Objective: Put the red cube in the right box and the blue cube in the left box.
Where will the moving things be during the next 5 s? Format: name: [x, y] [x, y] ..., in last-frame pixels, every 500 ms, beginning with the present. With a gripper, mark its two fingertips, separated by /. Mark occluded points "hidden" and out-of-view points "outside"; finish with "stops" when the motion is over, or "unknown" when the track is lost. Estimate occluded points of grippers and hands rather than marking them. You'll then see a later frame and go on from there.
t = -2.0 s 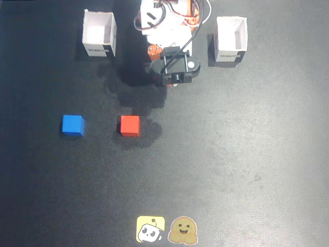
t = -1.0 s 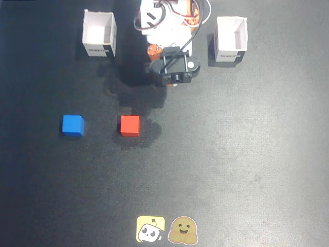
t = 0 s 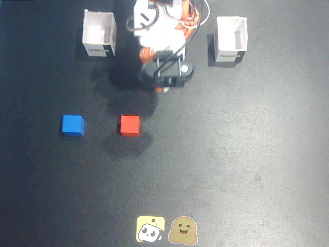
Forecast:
red cube: [130, 126] [130, 126] [130, 126] [130, 126] [130, 126] [130, 126] [131, 124] [133, 122] [126, 115] [103, 93] [85, 65]
gripper: [163, 90]/[163, 90] [147, 122]/[138, 123] [146, 130]/[121, 132] [140, 135]/[114, 137] [144, 138]/[119, 140] [147, 131]/[122, 133] [145, 127]/[128, 128] [144, 123]/[128, 124] [141, 119]/[125, 120] [110, 104]/[95, 100] [95, 72]/[82, 63]

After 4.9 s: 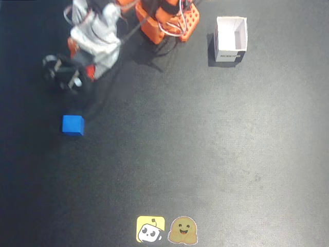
red cube: [86, 70] [79, 43] [82, 27] [90, 27] [99, 30] hidden hidden hidden hidden hidden hidden
gripper: [95, 78]/[81, 70] [87, 48]/[76, 37] [93, 34]/[85, 21] [94, 33]/[90, 19] [91, 33]/[86, 21] [94, 55]/[93, 54] [107, 68]/[107, 68] [88, 92]/[88, 92] [77, 115]/[76, 115] [78, 124]/[58, 121] [79, 130]/[55, 127]

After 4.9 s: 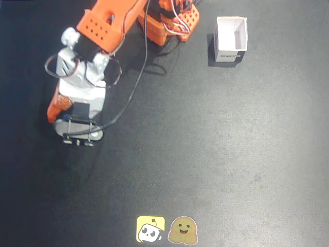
blue cube: [73, 126] [73, 126] [73, 126] [73, 124] [82, 114] [97, 98] [146, 95] [189, 88] [216, 71] [231, 48] [239, 34]
gripper: [80, 128]/[55, 125] [81, 135]/[57, 132] [85, 136]/[61, 133] [84, 131]/[61, 128] [84, 127]/[69, 124] [104, 111]/[88, 107] [154, 101]/[137, 101] [198, 93]/[184, 99] [224, 64]/[212, 73] [237, 41]/[228, 53] [236, 24]/[229, 37]

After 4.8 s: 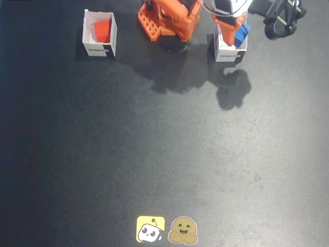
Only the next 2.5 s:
blue cube: [240, 34] [237, 35] [234, 35] [231, 35] hidden [231, 35]
gripper: [239, 29]/[231, 41] [238, 24]/[230, 37] [240, 21]/[231, 38] [237, 31]/[236, 32] [236, 54]/[236, 54] [187, 88]/[187, 88]

